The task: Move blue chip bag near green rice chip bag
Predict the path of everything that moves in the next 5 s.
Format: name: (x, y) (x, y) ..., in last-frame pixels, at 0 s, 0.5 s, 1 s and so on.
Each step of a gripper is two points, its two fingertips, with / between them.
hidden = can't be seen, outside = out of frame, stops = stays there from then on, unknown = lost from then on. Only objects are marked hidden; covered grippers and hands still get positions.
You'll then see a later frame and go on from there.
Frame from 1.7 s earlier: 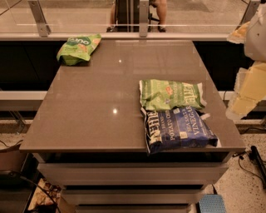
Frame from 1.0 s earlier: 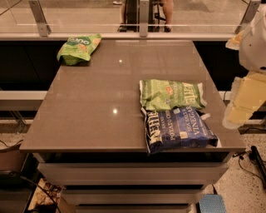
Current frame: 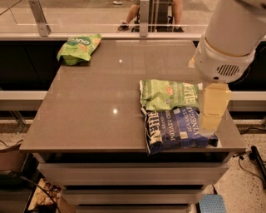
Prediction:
blue chip bag: (180, 129) (180, 129) (180, 129) (180, 129) (180, 130) (180, 131) (180, 131) (180, 128) (180, 120) (183, 108) (187, 92)
robot gripper with yellow fingers: (206, 134)/(191, 65) (201, 141)/(183, 77) (196, 150)/(178, 91) (191, 151)/(175, 101) (186, 147)/(175, 111) (183, 140)/(177, 120) (181, 137)/(177, 124) (181, 134)/(177, 122) (181, 126)/(177, 114) (185, 115)/(181, 103) (189, 99)/(185, 88)

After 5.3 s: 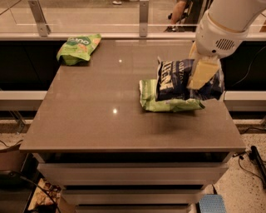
blue chip bag: (190, 80) (188, 62) (184, 46) (180, 44) (172, 39) (162, 34) (147, 32) (134, 34) (126, 38) (121, 42) (117, 44)
robot gripper with yellow fingers: (191, 88)/(188, 77) (189, 70)/(186, 60) (185, 54)/(182, 45) (182, 52)/(179, 43) (175, 46)/(172, 38) (165, 42)/(163, 34) (150, 40)/(149, 32) (138, 41)/(137, 34) (130, 43)/(129, 37) (124, 47)/(124, 40) (120, 49)/(120, 42)

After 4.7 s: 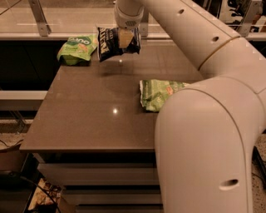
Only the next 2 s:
blue chip bag: (119, 43) (115, 45) (112, 49) (111, 52) (111, 53)
robot gripper with yellow fingers: (122, 48)/(122, 41) (119, 50)/(119, 43) (117, 53)/(116, 47) (115, 56)/(114, 50) (115, 57)/(114, 50)

